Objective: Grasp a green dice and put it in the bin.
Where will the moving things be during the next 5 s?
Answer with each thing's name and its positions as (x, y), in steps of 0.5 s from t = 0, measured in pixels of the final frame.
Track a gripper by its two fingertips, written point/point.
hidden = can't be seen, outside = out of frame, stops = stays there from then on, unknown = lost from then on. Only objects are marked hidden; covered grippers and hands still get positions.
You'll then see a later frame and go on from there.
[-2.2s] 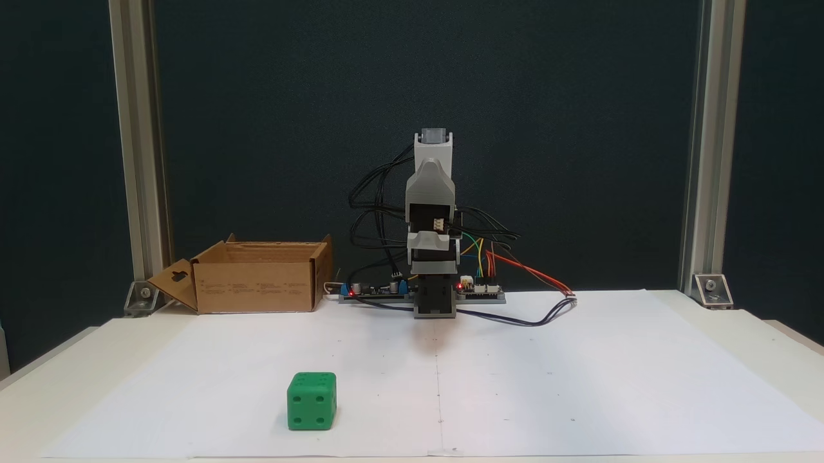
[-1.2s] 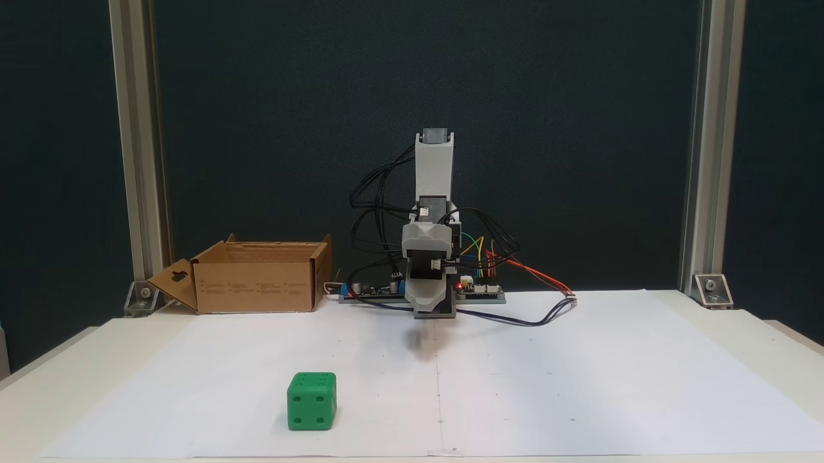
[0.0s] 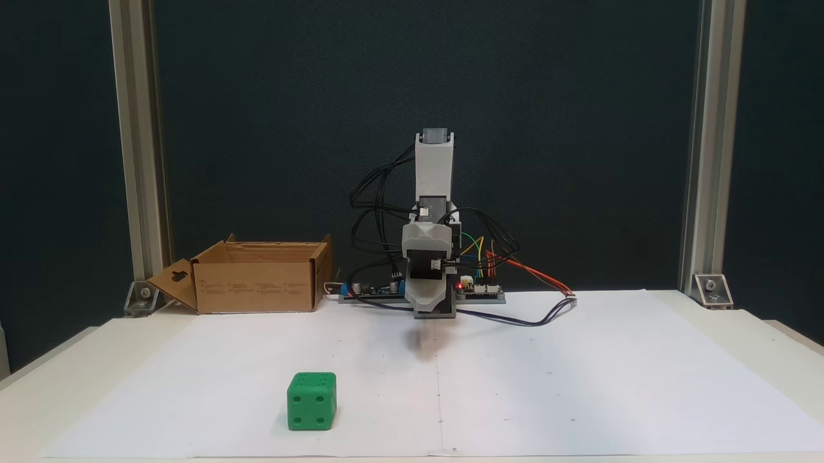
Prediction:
grey robot gripper: (425, 233)/(425, 307) (425, 233)/(425, 307) (426, 233)/(426, 307) (426, 238)/(426, 313) (415, 226)/(418, 290) (374, 223)/(393, 267) (327, 223)/(364, 246) (310, 279)/(347, 287) (332, 311)/(346, 306) (323, 331)/(339, 322) (313, 350)/(332, 337)

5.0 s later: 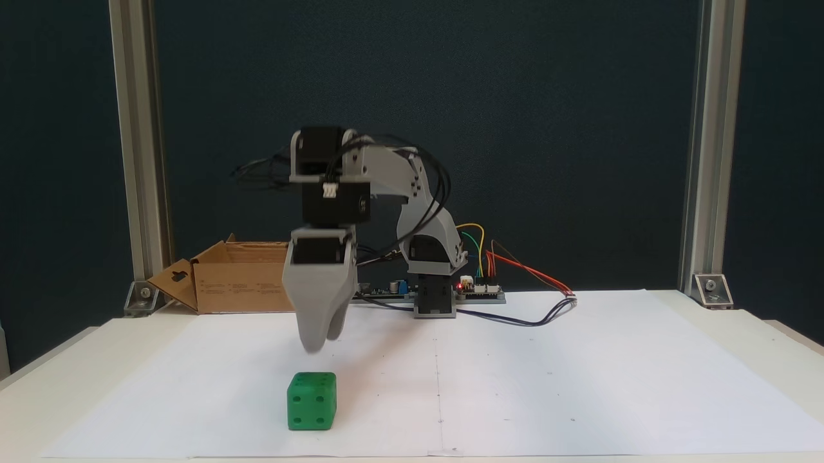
green dice: (312, 401) (312, 401) (312, 401) (312, 401) (312, 401) (312, 401) (312, 401) (312, 400) (307, 390) (300, 325) (297, 244)
grey robot gripper: (313, 350)/(332, 337) (303, 365)/(324, 350) (303, 379)/(326, 360) (304, 396)/(326, 373) (296, 419)/(321, 388) (292, 424)/(319, 392) (293, 430)/(319, 397) (296, 434)/(319, 401) (291, 422)/(314, 394) (280, 351)/(310, 331) (275, 264)/(310, 254)

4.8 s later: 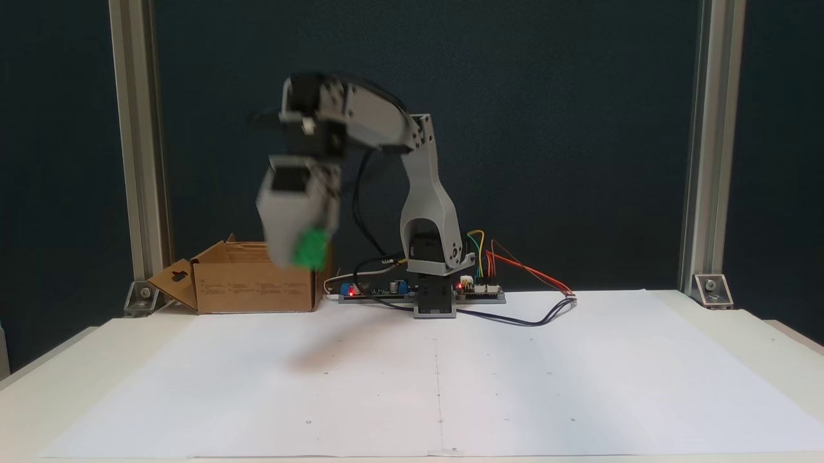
green dice: (303, 243) (288, 246) (274, 248) hidden hidden hidden hidden hidden hidden hidden hidden
grey robot gripper: (281, 265)/(315, 253) (267, 262)/(303, 255) (253, 259)/(290, 257) (279, 226)/(312, 240) (331, 175)/(357, 212) (383, 123)/(403, 184) (399, 132)/(413, 202) (406, 154)/(414, 231) (413, 177)/(416, 260) (415, 148)/(416, 232) (416, 166)/(419, 245)

